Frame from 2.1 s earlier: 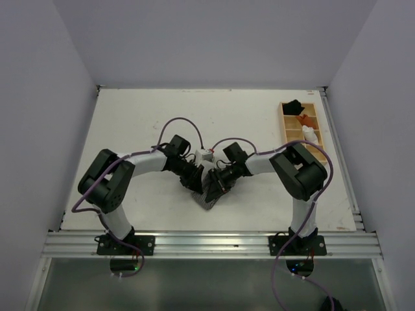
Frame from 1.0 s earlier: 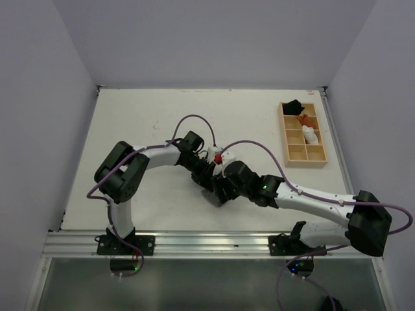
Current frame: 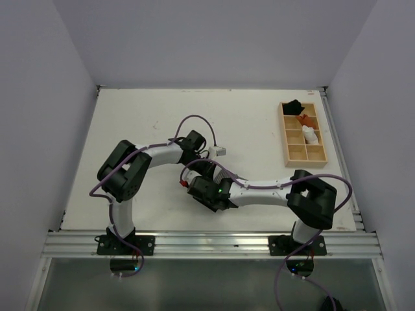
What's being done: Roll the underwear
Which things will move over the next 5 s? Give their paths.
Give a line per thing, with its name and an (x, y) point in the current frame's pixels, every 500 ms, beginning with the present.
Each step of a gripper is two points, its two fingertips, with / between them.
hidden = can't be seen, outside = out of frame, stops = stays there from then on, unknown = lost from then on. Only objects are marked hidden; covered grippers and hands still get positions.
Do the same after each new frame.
robot's left gripper: (212, 190)/(213, 191) (193, 176)/(198, 178) (189, 167)/(193, 171) (205, 175)/(205, 182) (208, 181)/(206, 187) (203, 181)/(200, 191) (207, 189)/(206, 190) (211, 191)/(211, 193) (216, 192)/(215, 193) stops
robot's right gripper: (213, 202)/(218, 194) (212, 196)/(215, 193) (208, 193)/(210, 192) (207, 197)/(209, 196) (207, 198)/(209, 197) (207, 199)/(209, 198) (207, 198)/(210, 197) (220, 192)/(229, 189) (226, 186)/(238, 178) (217, 204)/(224, 190) (221, 204)/(225, 193)

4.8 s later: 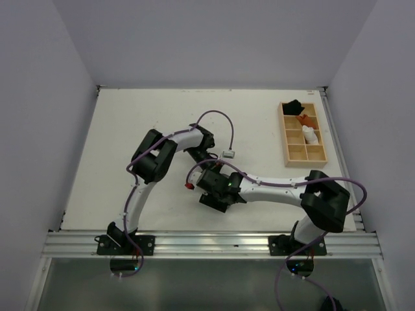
grey striped underwear: (219, 191) (219, 190) (214, 187) (215, 187) (211, 191) (209, 195) (210, 197) (212, 197) (215, 197) (218, 197) hidden
robot's left gripper: (218, 192)/(218, 193) (215, 191)/(215, 193) (199, 179)/(200, 181) (184, 151)/(187, 154) (191, 112)/(193, 115) (202, 168)/(201, 173) (206, 190)/(202, 197) (208, 195)/(207, 198) (212, 195)/(211, 197) stops
robot's right gripper: (220, 204)/(225, 191) (219, 202)/(223, 196) (207, 196)/(211, 192) (207, 195)/(210, 192) (204, 199)/(206, 198) (204, 204)/(206, 203) (205, 204)/(206, 203) (207, 204)/(210, 203) (223, 193)/(233, 191) (217, 185)/(230, 178) (215, 205)/(223, 192)

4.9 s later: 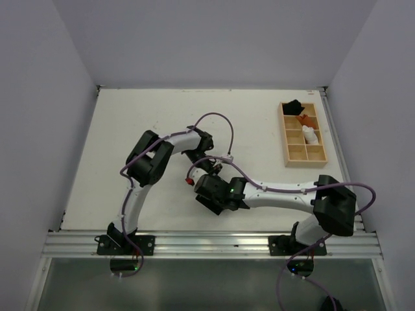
grey striped underwear: hidden hidden hidden hidden (210, 194) (206, 192) (202, 190) stops
robot's left gripper: (214, 195)/(214, 197) (215, 196)/(215, 197) (215, 196)/(215, 197) (215, 196)/(215, 198) (206, 187)/(207, 191) (197, 180)/(198, 184) (194, 178)/(197, 183) (196, 177)/(198, 180) (196, 170)/(198, 172) (175, 155)/(181, 158) (148, 101)/(165, 107)
robot's right gripper: (215, 204)/(223, 192) (214, 206)/(221, 194) (214, 209)/(220, 196) (216, 206)/(219, 200) (207, 201)/(210, 197) (198, 199)/(201, 196) (196, 196)/(199, 193) (197, 195)/(200, 191) stops

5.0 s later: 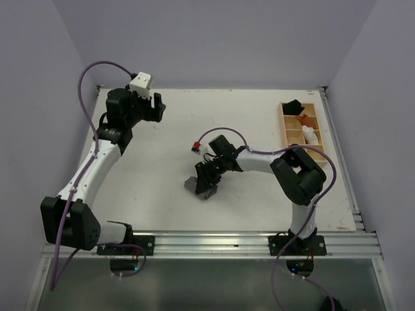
grey striped underwear: (200, 188) (199, 191) (199, 193) (198, 197) (199, 198) (201, 199) (204, 199) (207, 198) (207, 197) (205, 195) (203, 194)
robot's left gripper: (148, 101)/(165, 107) (174, 93)/(188, 103) (176, 128)/(186, 134) (186, 174)/(189, 179) (193, 186)/(193, 193) (197, 193)/(196, 197) (199, 194)/(199, 197) (202, 194)/(201, 196) (202, 191)/(202, 193) (184, 162)/(189, 166) (174, 133)/(174, 133)
robot's right gripper: (197, 193)/(200, 191) (196, 195)/(199, 194) (196, 197)/(198, 196) (197, 200)/(199, 200) (197, 201)/(199, 201) (198, 202)/(201, 202) (201, 201)/(206, 200) (204, 198)/(211, 196) (206, 199)/(210, 197) (203, 197)/(206, 196) (201, 196)/(204, 196)

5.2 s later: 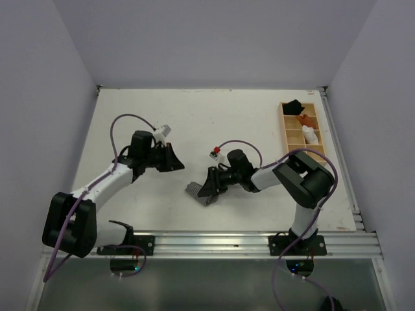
grey striped underwear: (202, 194) (202, 194) (202, 193) (203, 192) (205, 187) (204, 189) (204, 189) (206, 188) (210, 186) (215, 182) (213, 181)
robot's left gripper: (182, 166)/(183, 166) (182, 183)/(191, 183) (188, 183)/(194, 185) (194, 181)/(194, 181) (194, 179)/(194, 179) (193, 166)/(193, 166) (194, 181)/(194, 181) (200, 182)/(200, 182) (206, 177)/(206, 177) (209, 175)/(209, 175) (211, 173)/(211, 173)
robot's right gripper: (199, 196)/(202, 195) (198, 195)/(201, 195) (198, 195)/(201, 195) (197, 192)/(203, 191) (200, 190)/(206, 189) (200, 192)/(203, 192) (202, 191)/(204, 192) (202, 191)/(204, 192) (202, 188)/(208, 189) (206, 184)/(213, 185) (207, 185)/(211, 185)

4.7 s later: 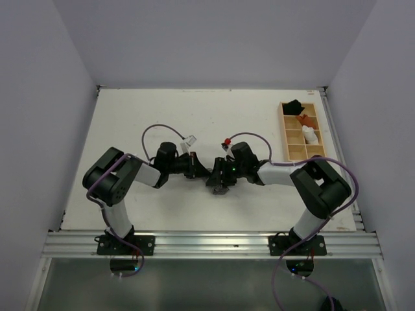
robot's left gripper: (211, 174)/(211, 174) (207, 172)/(207, 172) (209, 172)/(209, 172) (213, 171)/(213, 171) (215, 172)/(215, 172) (216, 172)/(216, 172) (216, 172)/(217, 172) (217, 172)/(217, 172) (218, 172)/(218, 172) (212, 165)/(214, 165) (199, 136)/(203, 136)
robot's right gripper: (207, 184)/(214, 185) (204, 184)/(207, 185) (202, 184)/(206, 185) (204, 181)/(212, 183) (211, 178)/(221, 181) (218, 178)/(231, 180) (216, 179)/(228, 181) (216, 182)/(223, 183) (216, 182)/(222, 183) (217, 182)/(222, 183) (218, 185)/(223, 187)

